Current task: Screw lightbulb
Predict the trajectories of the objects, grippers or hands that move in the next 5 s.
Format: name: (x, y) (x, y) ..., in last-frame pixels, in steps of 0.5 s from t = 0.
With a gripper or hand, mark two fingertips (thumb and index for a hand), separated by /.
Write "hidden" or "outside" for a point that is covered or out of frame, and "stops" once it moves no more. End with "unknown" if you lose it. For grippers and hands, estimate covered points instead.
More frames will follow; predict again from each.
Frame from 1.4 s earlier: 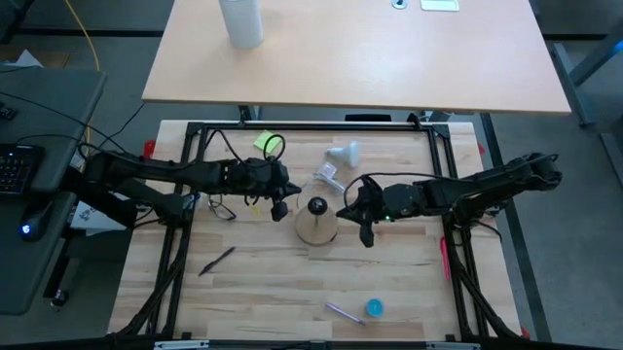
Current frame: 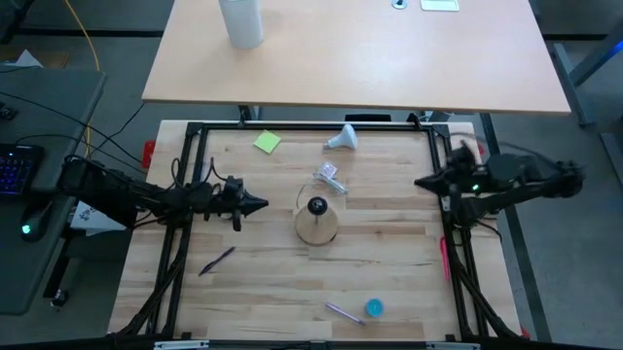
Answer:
robot's left gripper: (269, 204)/(269, 204) (269, 206)/(269, 206) (269, 206)/(269, 206) (269, 206)/(269, 206) (269, 206)/(269, 206) (251, 199)/(251, 199) stops
robot's right gripper: (414, 180)/(414, 180) (389, 190)/(389, 190) (382, 207)/(382, 207) (381, 195)/(381, 195) (382, 200)/(382, 200) (382, 200)/(382, 200) (382, 202)/(382, 202) (382, 202)/(382, 202) (392, 192)/(392, 192) (391, 195)/(391, 195) (390, 196)/(390, 196)

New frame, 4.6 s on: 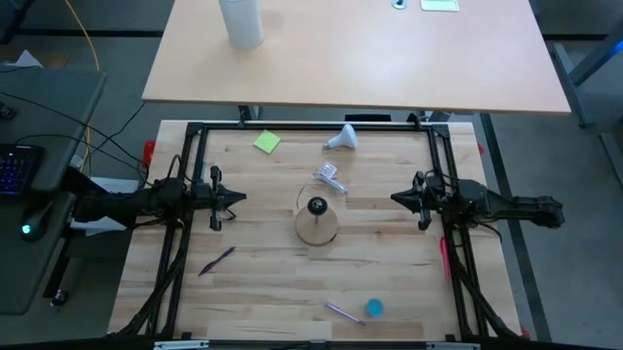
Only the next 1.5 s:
human hand: outside outside (1, 248)/(18, 242) (13, 221)/(28, 203)

